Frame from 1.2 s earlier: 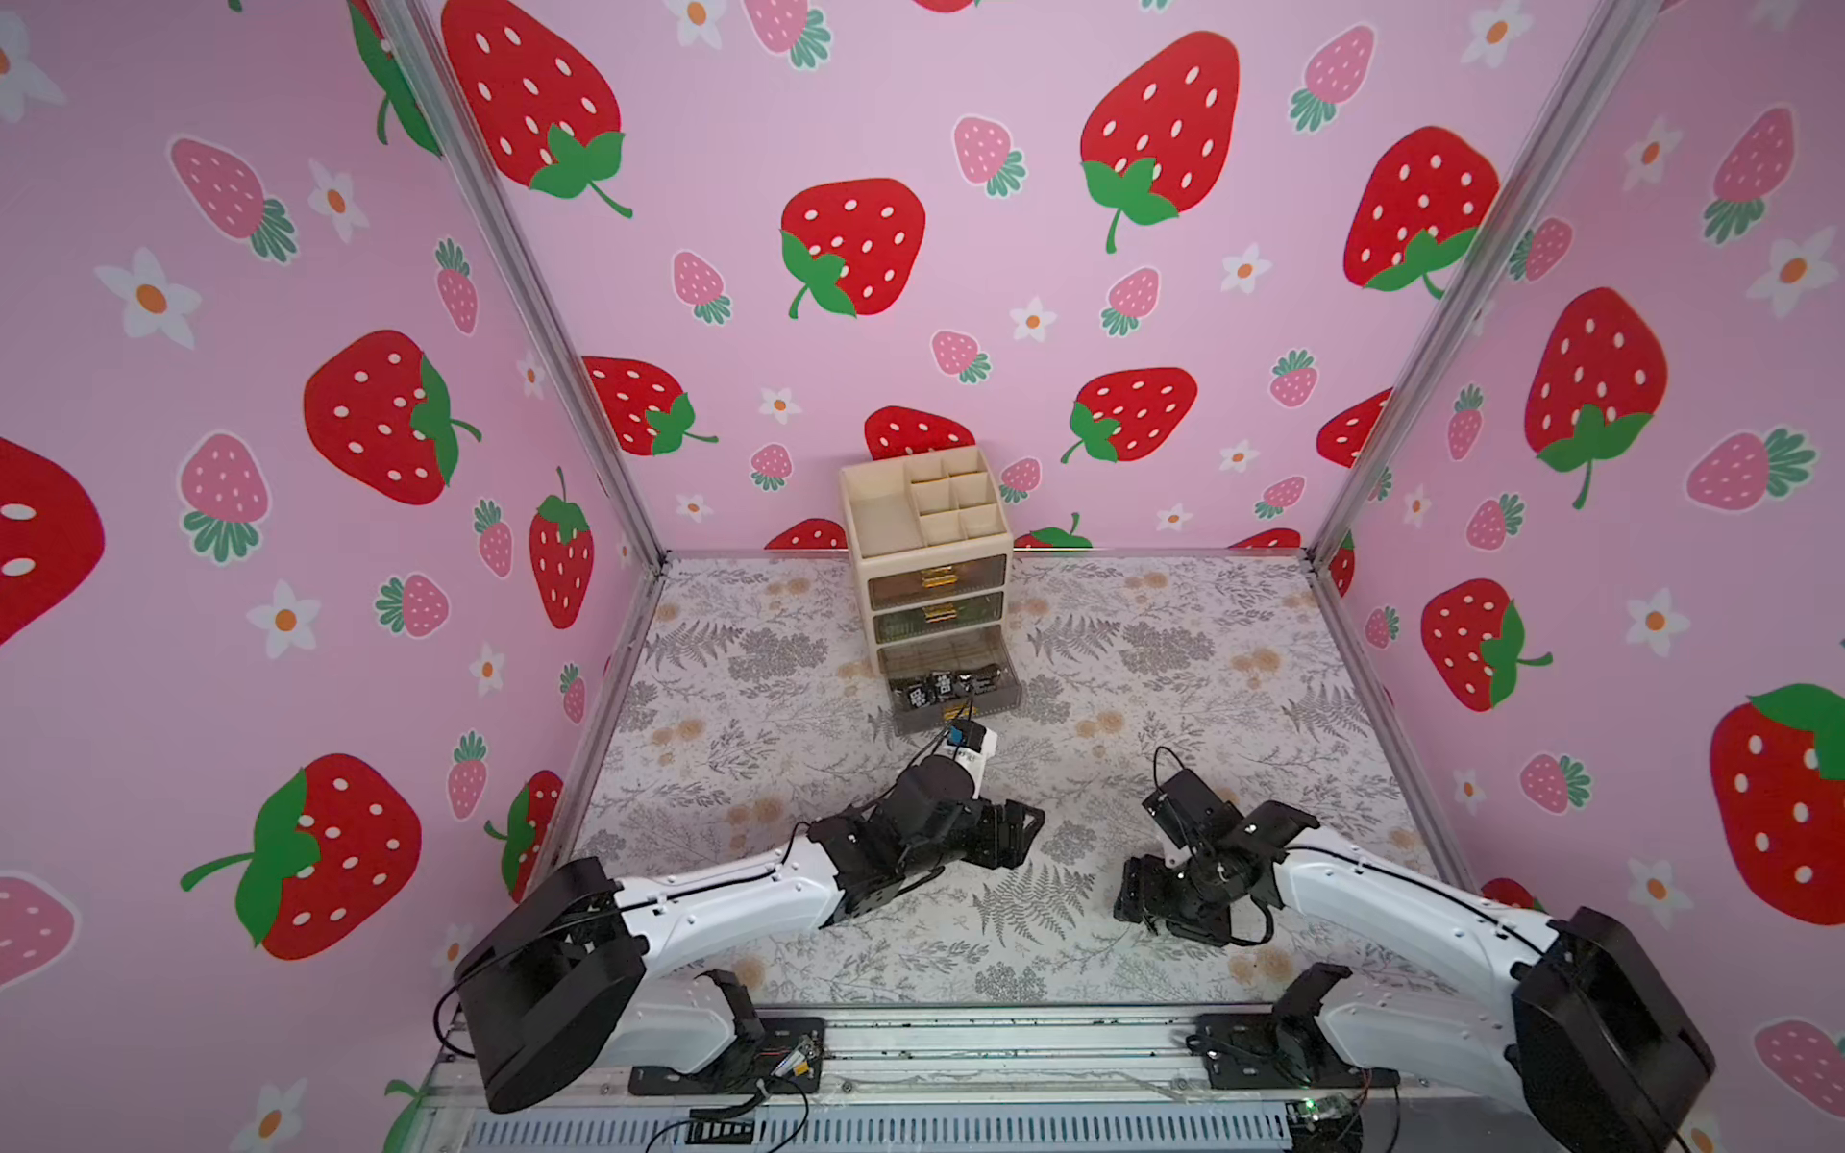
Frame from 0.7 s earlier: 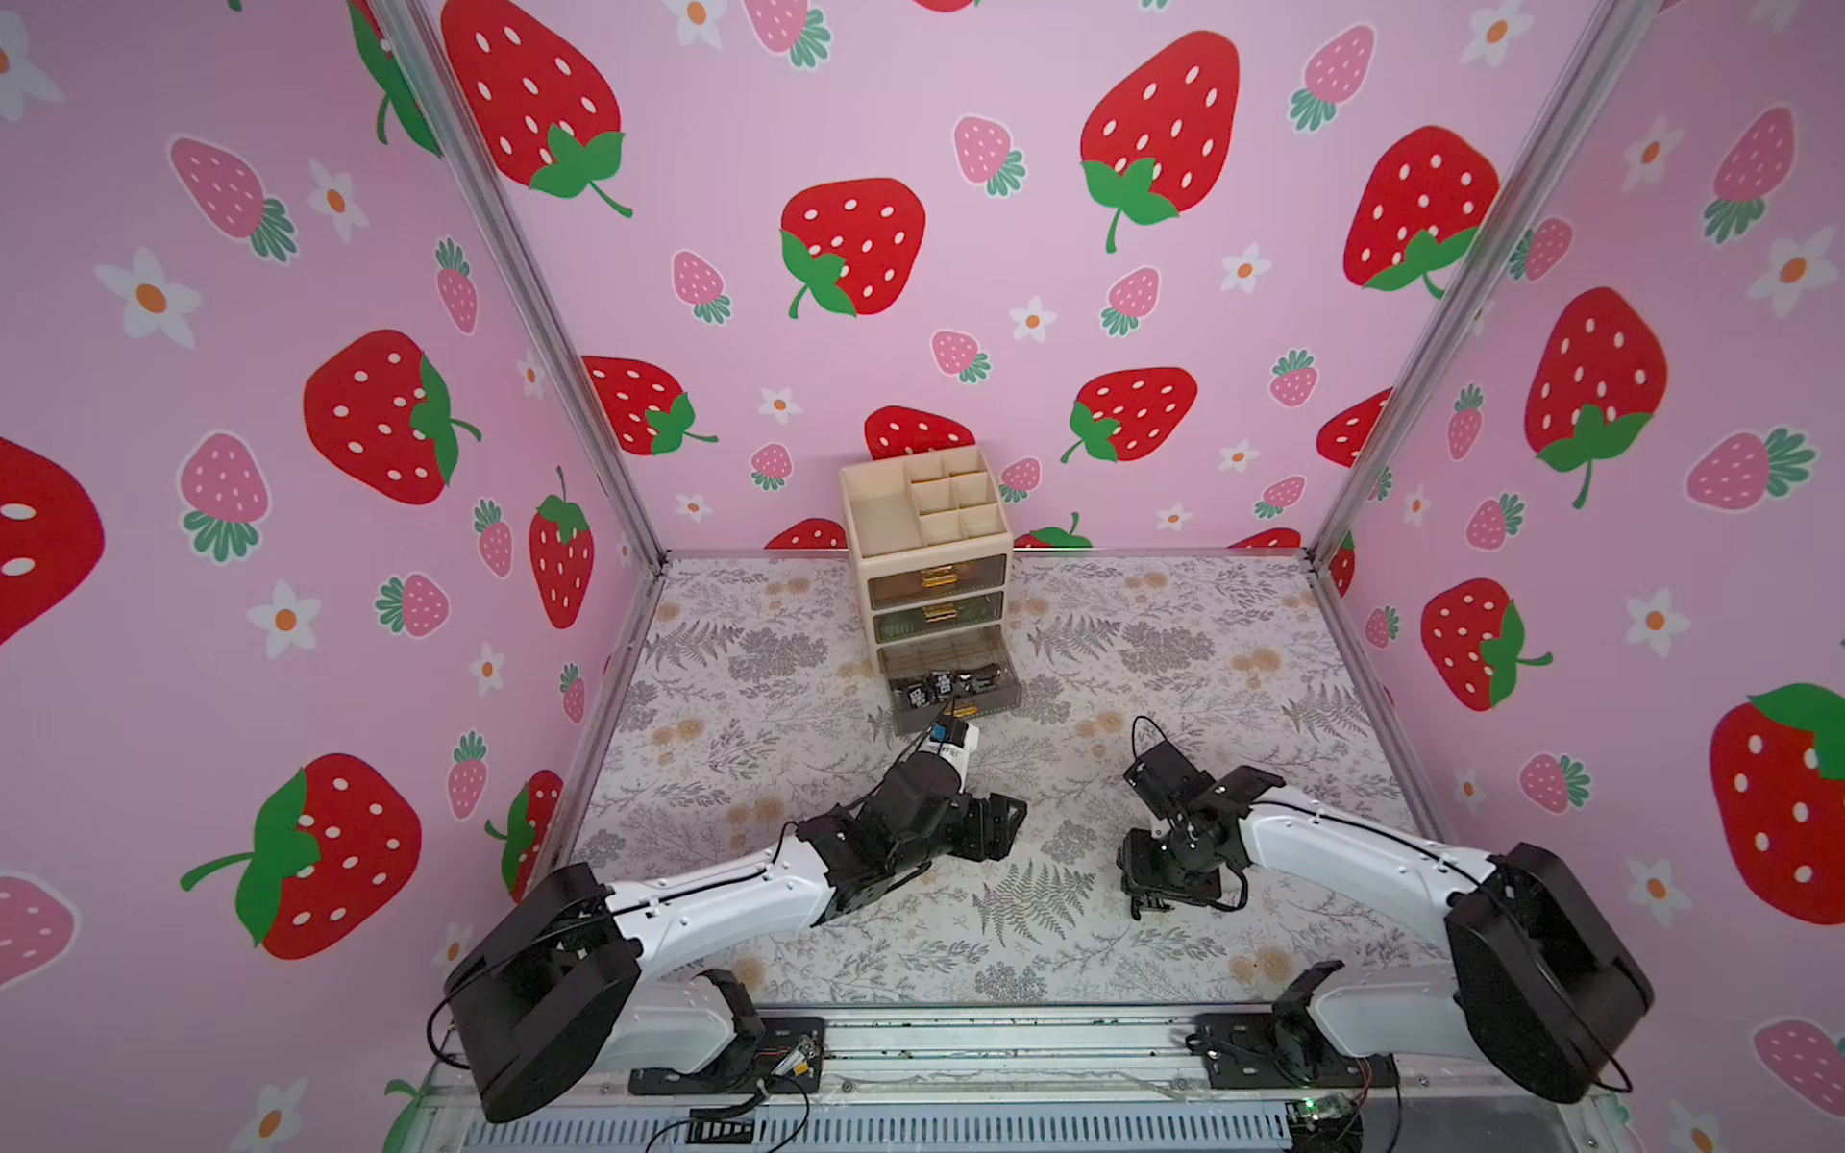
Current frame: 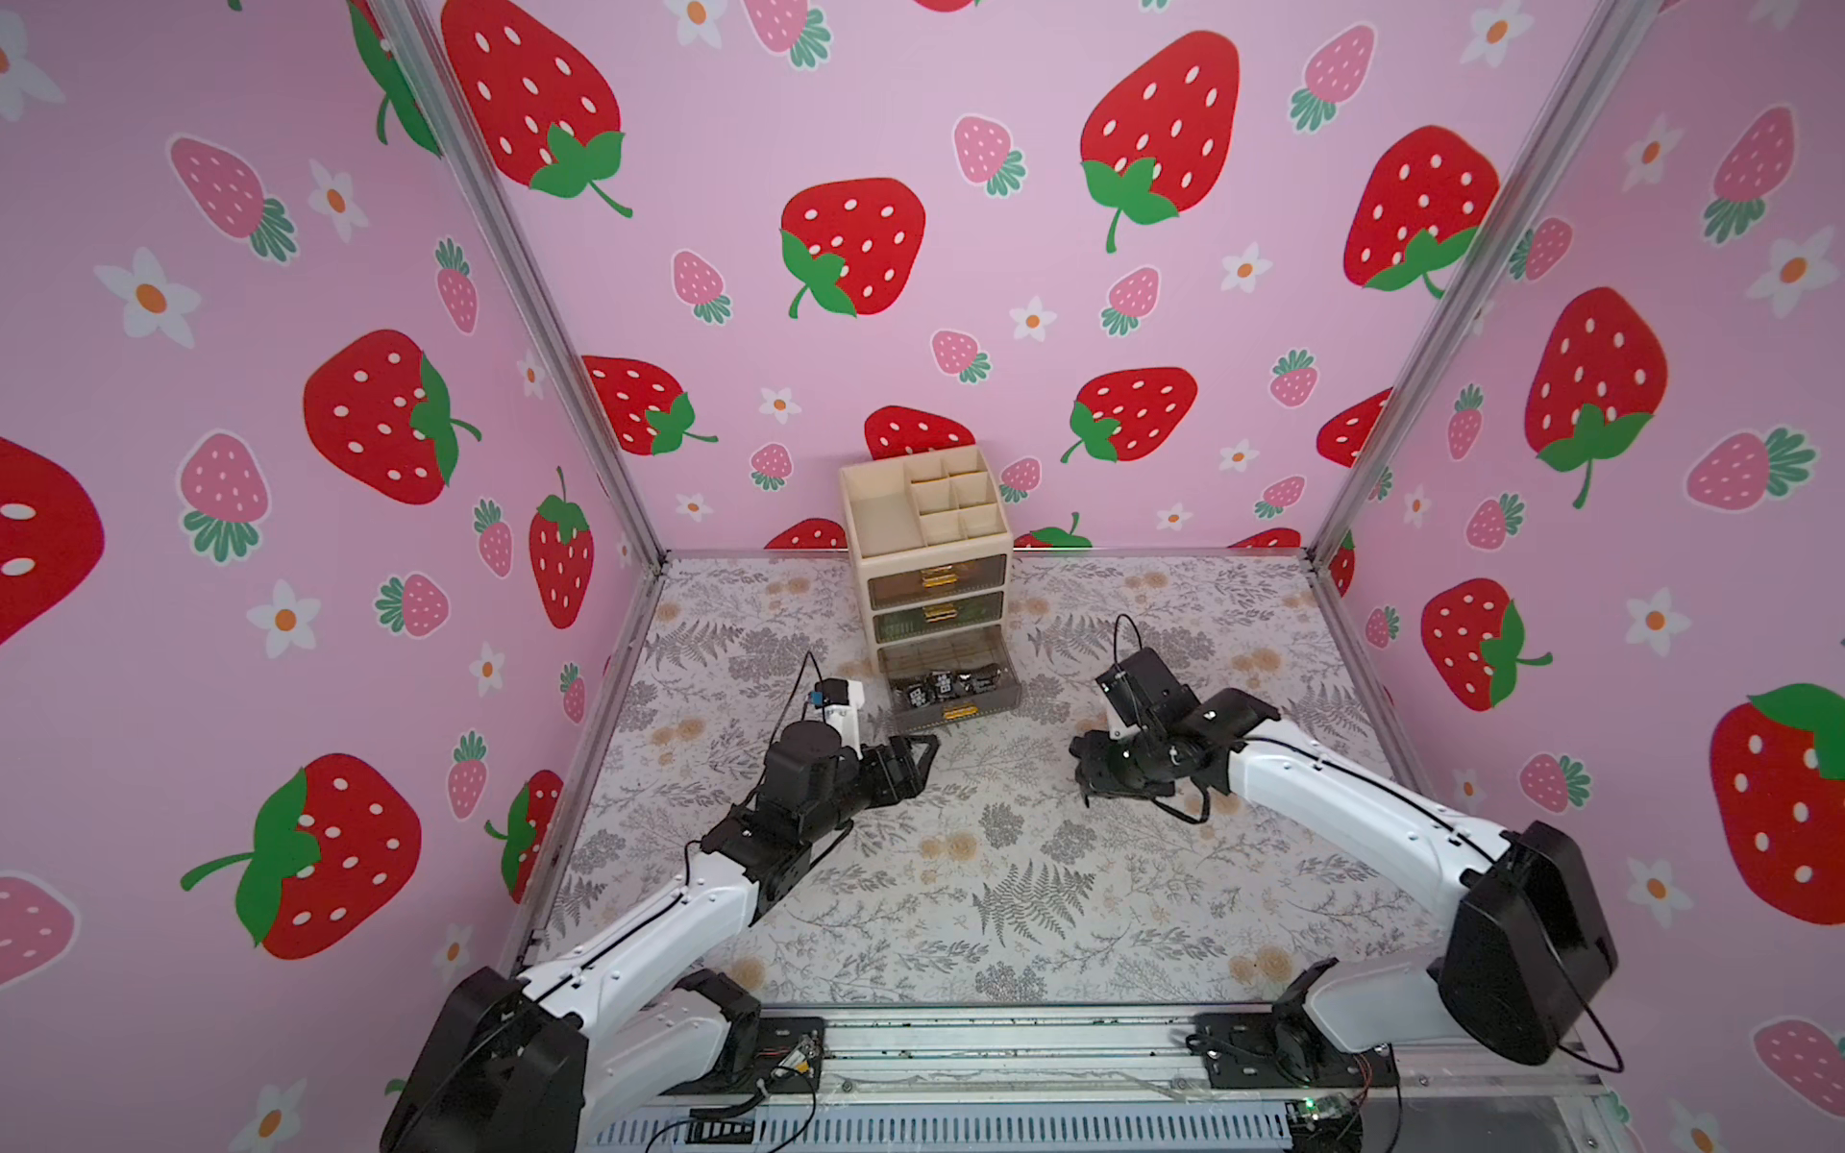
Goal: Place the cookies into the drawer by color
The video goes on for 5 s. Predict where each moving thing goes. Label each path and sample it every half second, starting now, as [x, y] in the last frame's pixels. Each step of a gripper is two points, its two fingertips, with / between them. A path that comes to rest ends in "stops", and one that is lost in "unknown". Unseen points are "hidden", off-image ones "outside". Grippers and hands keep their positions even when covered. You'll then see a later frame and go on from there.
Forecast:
robot's left gripper: [892, 752]/[936, 743] [860, 732]/[900, 716] [860, 720]/[901, 702] [864, 717]/[906, 700] [871, 714]/[912, 696] [875, 702]/[916, 684] [875, 702]/[917, 685] [875, 705]/[916, 687] [834, 624]/[886, 603] [804, 502]/[854, 479] [830, 513]/[856, 506]
robot's right gripper: [1078, 781]/[1101, 783] [971, 678]/[991, 679] [945, 671]/[964, 671] [944, 678]/[963, 677] [949, 673]/[968, 669] [951, 668]/[970, 662] [952, 674]/[973, 667] [948, 677]/[974, 668] [949, 683]/[982, 671] [972, 752]/[998, 736] [948, 739]/[972, 723]

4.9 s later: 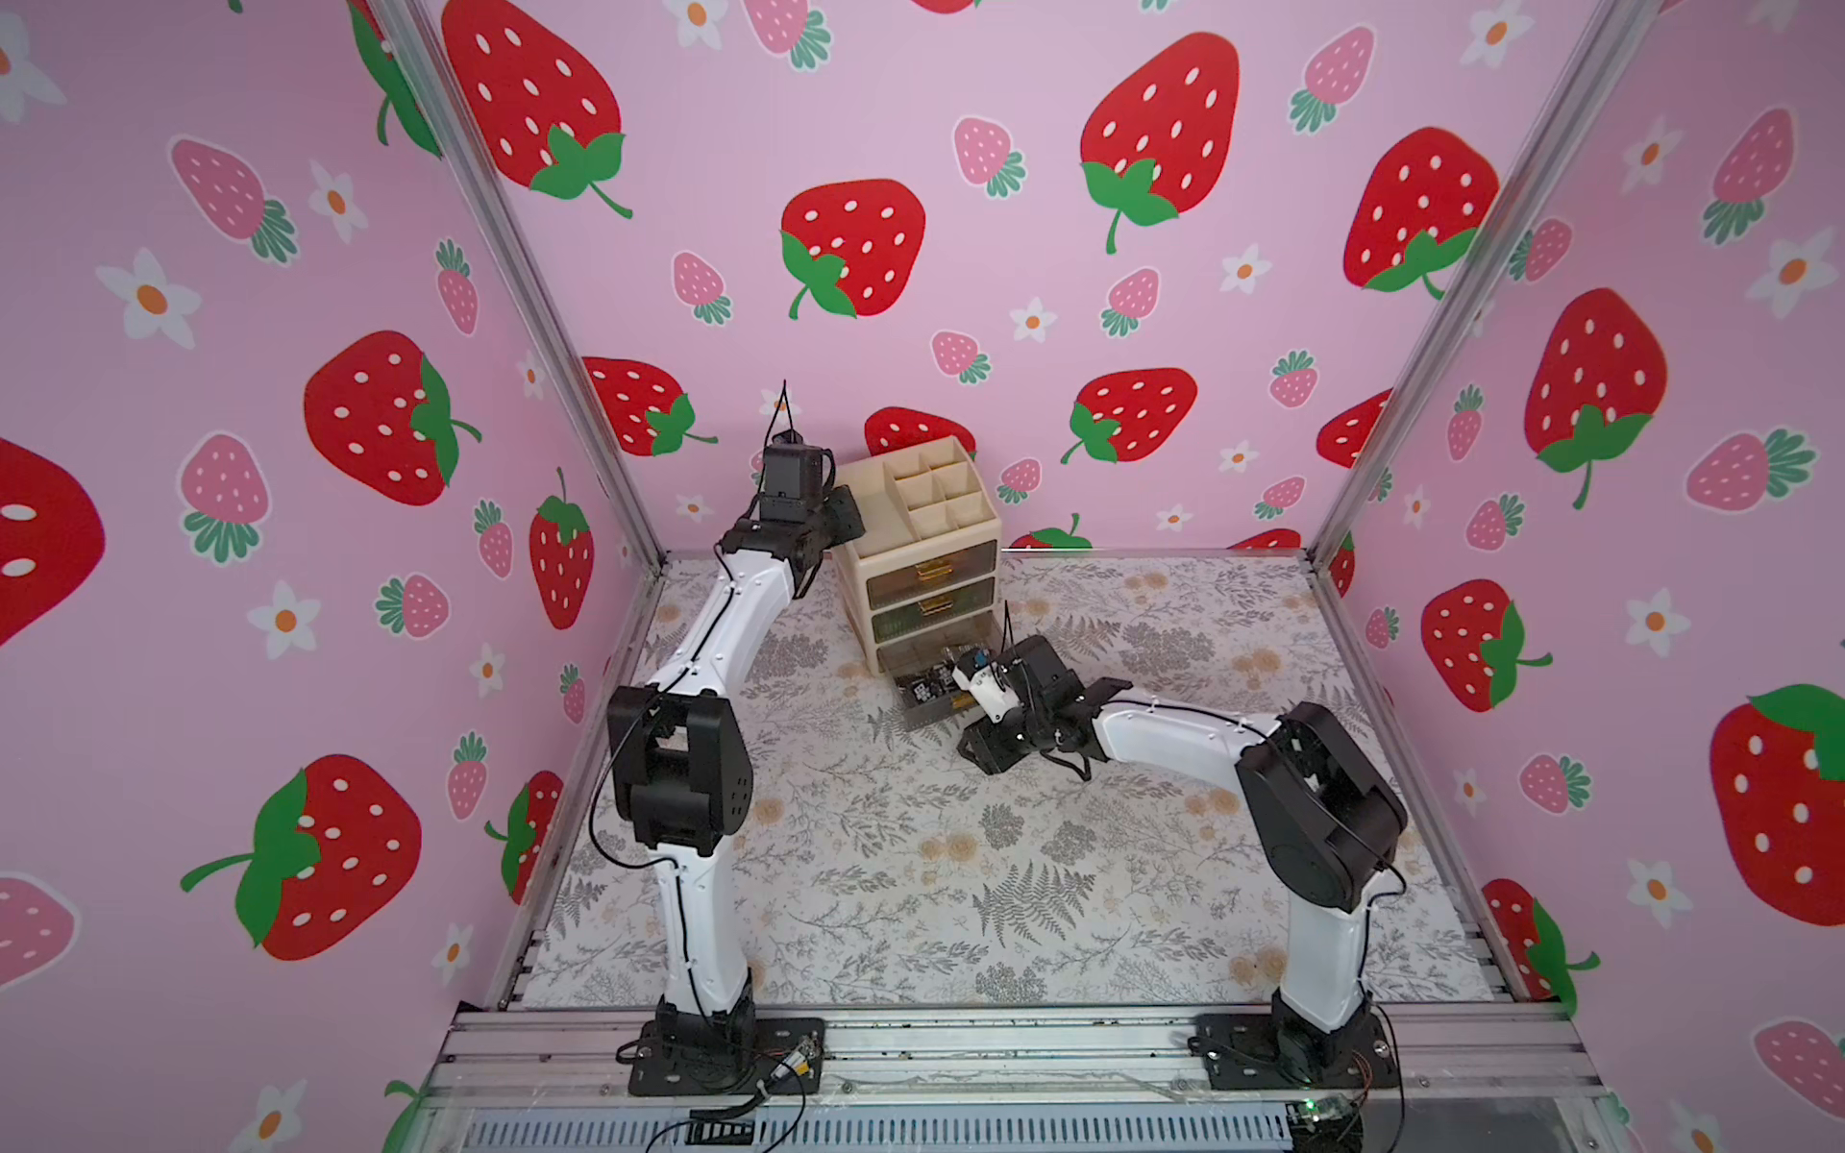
dark translucent drawer with gold handle: [946, 680] [926, 677] [915, 671] [913, 669] [911, 669] [914, 664] [915, 650] [918, 638] stops
robot's left gripper: [825, 516]/[856, 505] [836, 505]/[846, 503] [838, 501]/[845, 499] [839, 499]/[845, 498] [840, 504]/[851, 502] [841, 510]/[856, 508] [844, 511]/[859, 508] [845, 512]/[860, 509] [849, 514]/[864, 511] [825, 533]/[891, 522] [740, 660]/[817, 649]
robot's right gripper: [958, 752]/[982, 736] [921, 727]/[944, 710] [915, 714]/[937, 694] [907, 709]/[930, 692] [905, 736]/[924, 715] [894, 754]/[903, 727] [890, 714]/[899, 688] [883, 686]/[891, 661] [884, 675]/[891, 650] [903, 714]/[921, 657] [1056, 688]/[1117, 646]

